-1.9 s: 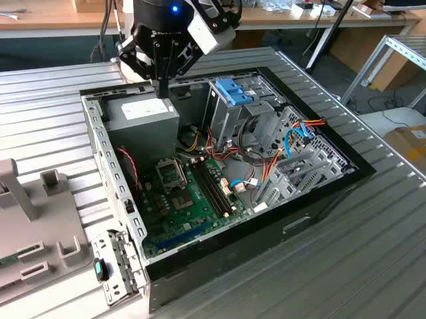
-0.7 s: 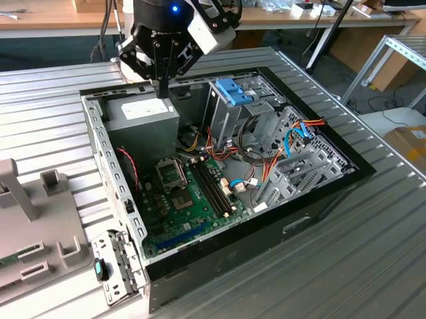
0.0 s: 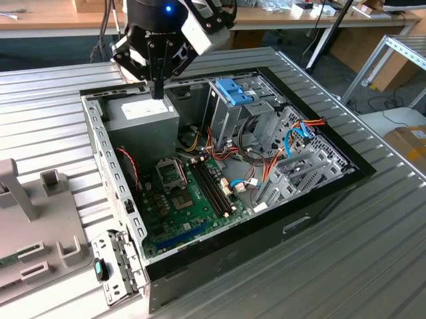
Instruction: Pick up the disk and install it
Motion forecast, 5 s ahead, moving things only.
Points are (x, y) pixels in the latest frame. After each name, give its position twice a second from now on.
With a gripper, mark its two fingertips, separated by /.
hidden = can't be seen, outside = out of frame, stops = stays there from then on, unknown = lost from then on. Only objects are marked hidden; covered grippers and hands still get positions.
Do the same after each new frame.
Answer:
gripper: (156, 97)/(156, 97) (151, 98)/(151, 98) (147, 99)/(147, 99) (141, 100)/(141, 100) (136, 101)/(136, 101) (132, 102)/(132, 102) (126, 103)/(125, 103) (120, 104)/(120, 104) (115, 105)/(115, 105) (109, 106)/(108, 106) (103, 108)/(103, 108)

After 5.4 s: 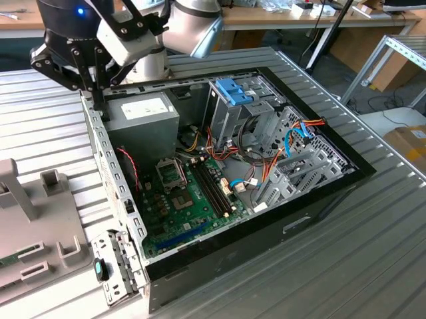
gripper: (98, 109)/(98, 109) (90, 110)/(89, 110) (84, 111)/(84, 111) (70, 114)/(70, 114) (57, 116)/(57, 116) (46, 119)/(46, 119) (38, 120)/(37, 120) (28, 122)/(28, 122) (25, 122)/(25, 123) stops

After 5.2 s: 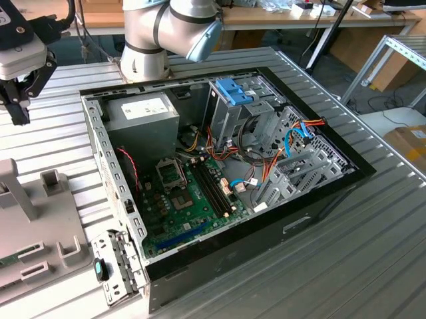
gripper: (23, 123)/(22, 123) (10, 125)/(10, 125) outside outside outside outside outside outside outside outside outside

